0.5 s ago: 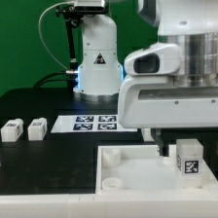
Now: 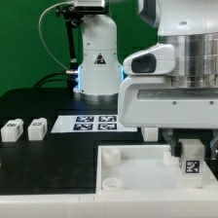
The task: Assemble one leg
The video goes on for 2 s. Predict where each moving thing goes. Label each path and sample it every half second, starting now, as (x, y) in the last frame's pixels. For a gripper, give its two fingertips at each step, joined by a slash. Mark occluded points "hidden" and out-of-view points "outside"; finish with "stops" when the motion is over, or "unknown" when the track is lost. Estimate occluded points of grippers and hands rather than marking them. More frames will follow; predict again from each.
white square tabletop: (154, 170) (154, 167) (154, 165) (154, 168) (154, 170)
robot gripper: (178, 155)/(207, 157) (185, 159)/(198, 154) (181, 160)/(189, 151) (175, 163)/(182, 147) (193, 145)/(190, 124)

